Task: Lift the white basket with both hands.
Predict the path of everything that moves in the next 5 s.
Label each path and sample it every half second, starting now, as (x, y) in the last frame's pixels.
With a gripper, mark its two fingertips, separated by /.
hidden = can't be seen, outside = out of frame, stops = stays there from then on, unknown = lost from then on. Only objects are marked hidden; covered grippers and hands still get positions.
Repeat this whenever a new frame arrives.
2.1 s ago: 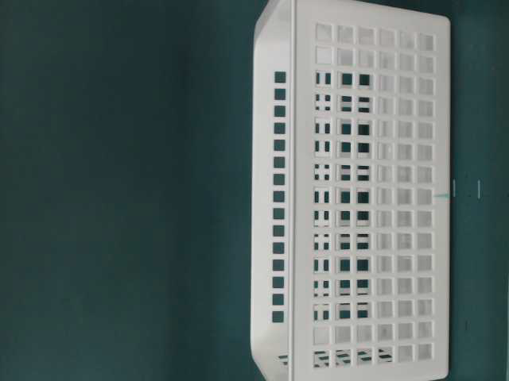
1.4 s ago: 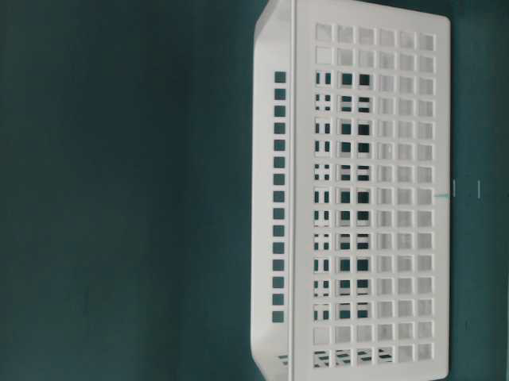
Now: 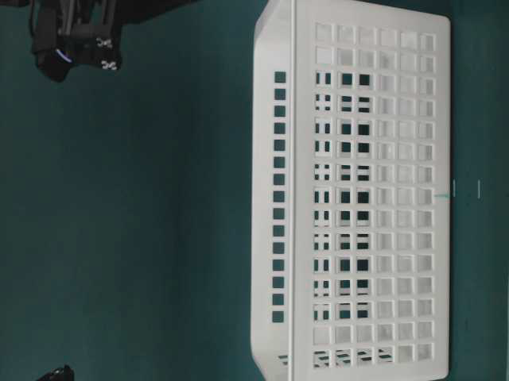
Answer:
white perforated plastic basket: (351, 193) (351, 193) (351, 193) (351, 193) (351, 193) (351, 193) (351, 193) (345, 193) (346, 193) (355, 191) (376, 192)
left gripper: outside outside (228, 355)/(229, 360) (294, 340)/(295, 345) (331, 336)/(328, 345) (343, 347)/(330, 367) (348, 351)/(331, 376) (342, 352)/(325, 378) (342, 358)/(325, 379) (350, 367)/(334, 379) (351, 377)/(338, 379)
right gripper: outside outside (257, 48)/(257, 44) (299, 67)/(299, 63) (337, 55)/(334, 47) (347, 40)/(337, 23) (352, 35)/(338, 13) (346, 36)/(333, 14) (345, 30)/(333, 10) (351, 18)/(340, 2) (355, 6)/(347, 0)

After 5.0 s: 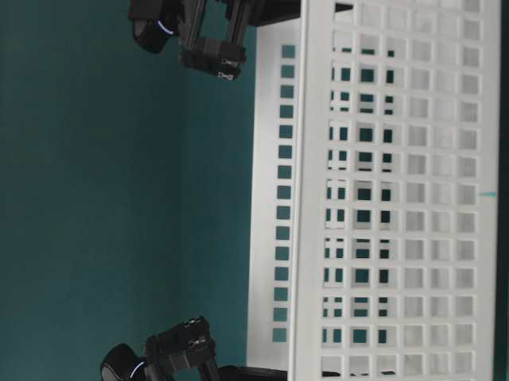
white perforated plastic basket: (376, 192) (395, 193) (407, 195) (418, 196) (427, 197) (428, 196) stops
left gripper: (352, 377)/(338, 379) outside outside outside outside outside (404, 373)/(404, 378) (406, 368)/(407, 374) outside outside outside
right gripper: (355, 6)/(347, 0) outside outside outside outside outside outside (371, 15)/(370, 9) (234, 24)/(210, 22) (154, 64)/(66, 75) (92, 54)/(0, 39)

